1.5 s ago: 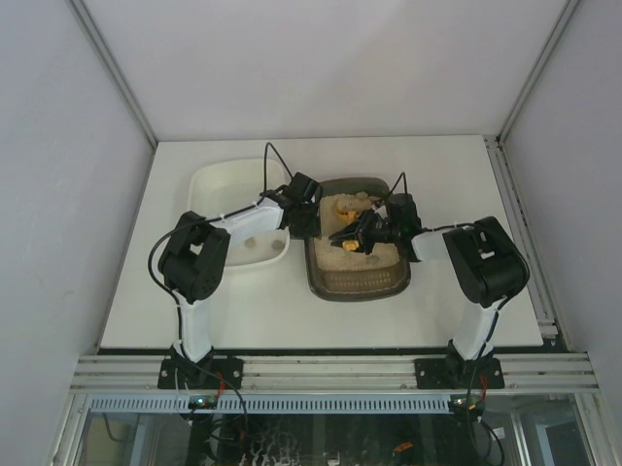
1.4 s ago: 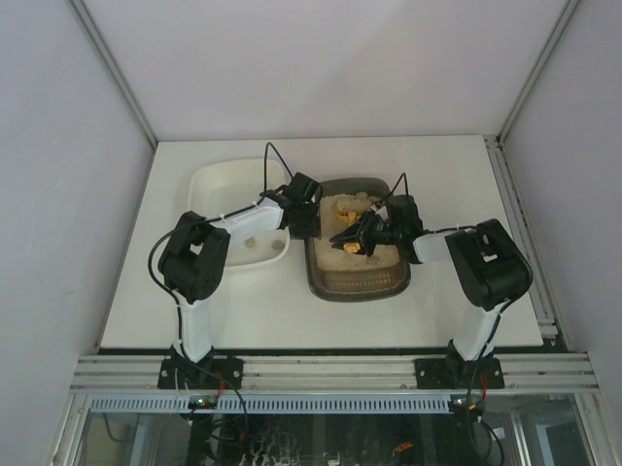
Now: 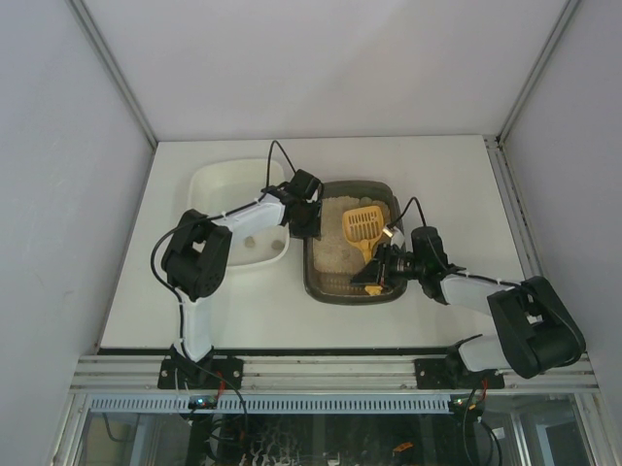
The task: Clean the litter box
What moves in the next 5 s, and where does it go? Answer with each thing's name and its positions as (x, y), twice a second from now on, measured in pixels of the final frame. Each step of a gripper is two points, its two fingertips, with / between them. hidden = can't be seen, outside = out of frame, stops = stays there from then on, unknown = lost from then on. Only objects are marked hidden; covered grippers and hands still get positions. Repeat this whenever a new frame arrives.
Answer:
yellow slotted litter scoop: (364, 240) (357, 232) (350, 224) (350, 222) (350, 217) (349, 214) (350, 211) (351, 214) (353, 216) (352, 216) (355, 224)
grey-green litter clump: (365, 202) (365, 202) (365, 202) (365, 202) (366, 201) hidden hidden hidden (356, 197) (353, 203) (350, 212)
robot's right gripper: (350, 281)/(351, 282) (336, 258)/(337, 261) (329, 233)/(330, 237) (335, 235)/(336, 239) (333, 226)/(334, 230) (334, 223)/(335, 227) (331, 213)/(332, 217) (331, 216)/(332, 220) (335, 239)/(337, 242) (334, 244)/(335, 246) (337, 258)/(338, 260)

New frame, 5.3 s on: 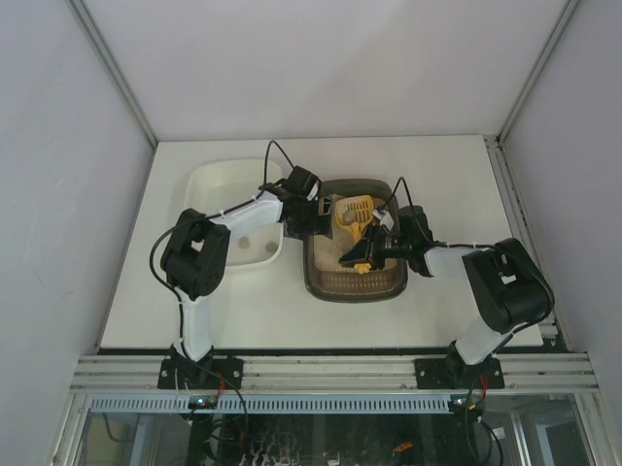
yellow slotted litter scoop: (357, 226) (356, 232) (356, 232) (361, 238) (359, 233) (358, 231) (364, 232) (370, 229) (366, 218) (372, 238) (362, 234)
grey-green litter clump: (349, 216) (347, 222) (348, 220) (352, 227) (355, 221) (365, 212) (366, 217) (359, 219) (354, 210) (358, 228) (346, 220)
robot's left gripper: (304, 238)/(331, 237) (301, 227)/(330, 229) (273, 211)/(302, 218) (203, 238)/(237, 247) (185, 253)/(221, 262) (184, 255)/(219, 262) (183, 257)/(218, 263) stops
robot's right gripper: (339, 261)/(341, 263) (338, 271)/(340, 272) (339, 274)/(341, 275) (342, 274)/(343, 276) (341, 269)/(342, 270) (334, 271)/(334, 272) (349, 275)/(350, 276) (346, 280)/(347, 281) (352, 270)/(354, 270) (357, 287)/(360, 287) (346, 268)/(346, 271)

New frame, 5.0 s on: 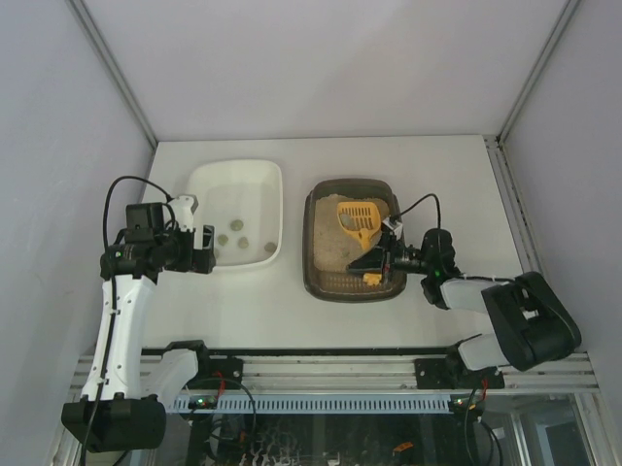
yellow slotted litter scoop: (362, 234) (337, 199) (270, 192) (241, 212) (252, 212) (313, 213) (393, 217) (431, 210) (427, 217) (454, 222) (500, 239)
dark litter box with sand: (355, 240) (355, 240) (355, 240) (355, 240) (355, 240) (355, 240) (355, 240) (355, 240) (353, 240) (357, 244) (362, 266)
grey-green litter clump: (346, 220) (326, 185) (255, 184) hidden hidden hidden hidden hidden hidden hidden (220, 219)
grey-green litter clump: hidden (369, 261) (369, 261) hidden hidden hidden (369, 261) (369, 261) (368, 260) (368, 270) (349, 289)
robot's left gripper: (179, 258)/(214, 262) (176, 266)/(210, 268) (139, 252)/(177, 250) (107, 264)/(147, 255) (109, 267)/(150, 260) (194, 205)/(230, 216) (284, 202)/(318, 211) (303, 204)/(334, 206) (310, 206)/(311, 206) (329, 200)/(331, 202) (380, 214)/(381, 217)
robot's right gripper: (346, 268)/(346, 270) (321, 242)/(322, 244) (265, 237)/(269, 237) (263, 258)/(266, 256) (278, 246)/(281, 243) (329, 256)/(333, 254) (375, 277)/(379, 277) (393, 254)/(396, 255) (392, 259)/(395, 260) (409, 261)/(412, 262) (444, 272)/(447, 274)

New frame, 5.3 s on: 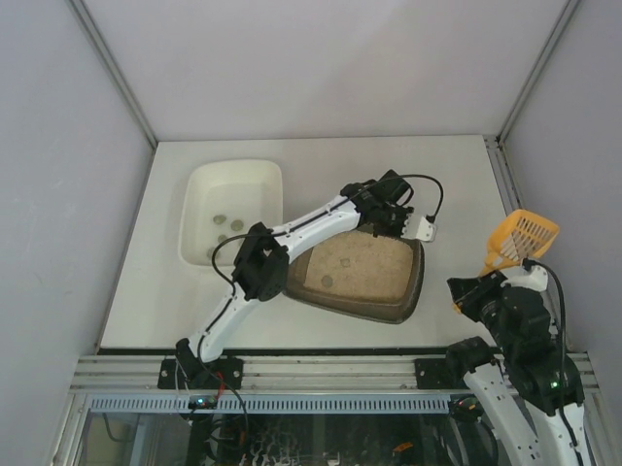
yellow slotted litter scoop: (513, 250) (535, 272) (548, 283) (558, 273) (511, 210) (437, 178) (403, 210) (371, 240) (364, 245) (356, 249) (360, 247)
dark litter box with sand: (354, 271) (359, 261) (361, 254) stops
grey-green litter clump: (327, 281) hidden hidden (338, 241) stops
robot's left gripper: (397, 230)/(396, 233) (415, 245)/(413, 248) (420, 264)/(417, 265) (427, 265)/(396, 278) (377, 143)/(384, 184) (241, 150)/(274, 164) (238, 203)/(269, 199) (282, 232)/(310, 217) (288, 242)/(316, 227) (299, 243)/(327, 228) (288, 235)/(316, 220)
robot's right gripper: (452, 280)/(455, 283) (468, 296)/(471, 299) (477, 303)/(479, 307) (478, 302)/(481, 305) (472, 242)/(477, 243) (380, 225)/(384, 226) (356, 258)/(360, 258) (376, 278)/(380, 278) (367, 286)/(371, 286) stops

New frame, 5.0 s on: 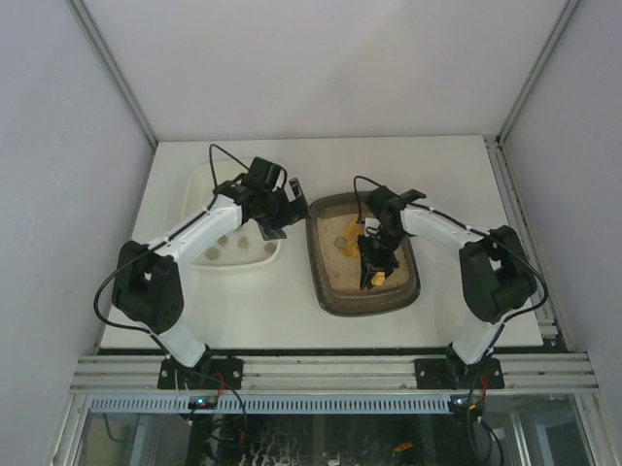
yellow slotted litter scoop: (361, 247) (352, 244) (366, 243) (369, 242) (371, 241) (367, 239) (337, 205) (276, 169) (260, 198) (287, 193) (354, 208)
grey-green litter clump: (339, 242) (331, 238) (345, 231) (358, 234) (367, 236) (362, 231) (328, 194) (264, 161) hidden (237, 259) (235, 256)
robot's left gripper: (286, 235)/(314, 219) (246, 219)/(274, 202) (228, 223)/(258, 212) (197, 233)/(232, 228) (191, 235)/(226, 230) (192, 234)/(228, 229) (182, 234)/(216, 226) (148, 217)/(180, 205) (142, 226)/(175, 215) (143, 234)/(176, 219) (248, 195)/(281, 189)
robot's right gripper: (363, 287)/(367, 287) (352, 285)/(355, 286) (361, 287)/(364, 288) (359, 284)/(361, 284) (354, 284)/(355, 284) (347, 281)/(348, 282) (330, 259)/(332, 260) (270, 227)/(273, 226) (282, 259)/(285, 256) (290, 240)/(293, 238) (380, 259)/(384, 259)

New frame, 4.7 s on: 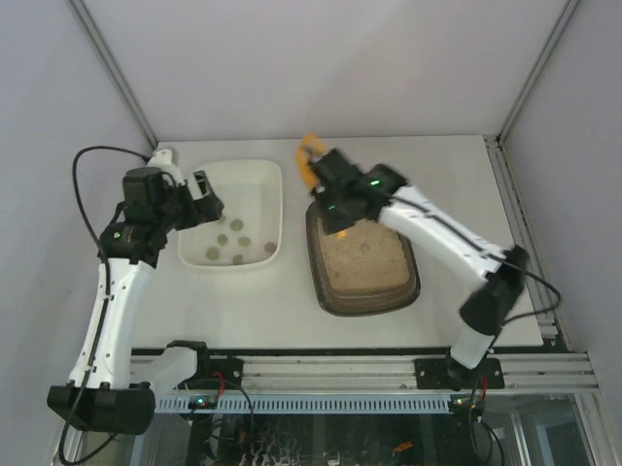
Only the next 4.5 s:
yellow slotted litter scoop: (319, 177) (386, 237) (382, 239) (378, 240) (372, 241) (361, 245) (354, 251) (357, 254) (352, 253) (348, 253)
robot's left gripper: (187, 213)/(222, 204) (282, 213)/(312, 202) (300, 230)/(329, 217) (297, 231)/(326, 219) (283, 225)/(311, 212) (259, 221)/(287, 206) (253, 223)/(282, 209) (274, 238)/(305, 231) (288, 245)/(319, 239) (287, 244)/(318, 238)
robot's right gripper: (325, 231)/(330, 230) (385, 284)/(390, 284) (390, 296)/(394, 296) (380, 284)/(385, 284) (367, 279)/(371, 280) (349, 279)/(353, 280) (350, 281)/(354, 282) (370, 290)/(374, 290) (358, 296)/(362, 296) (343, 292)/(347, 293)

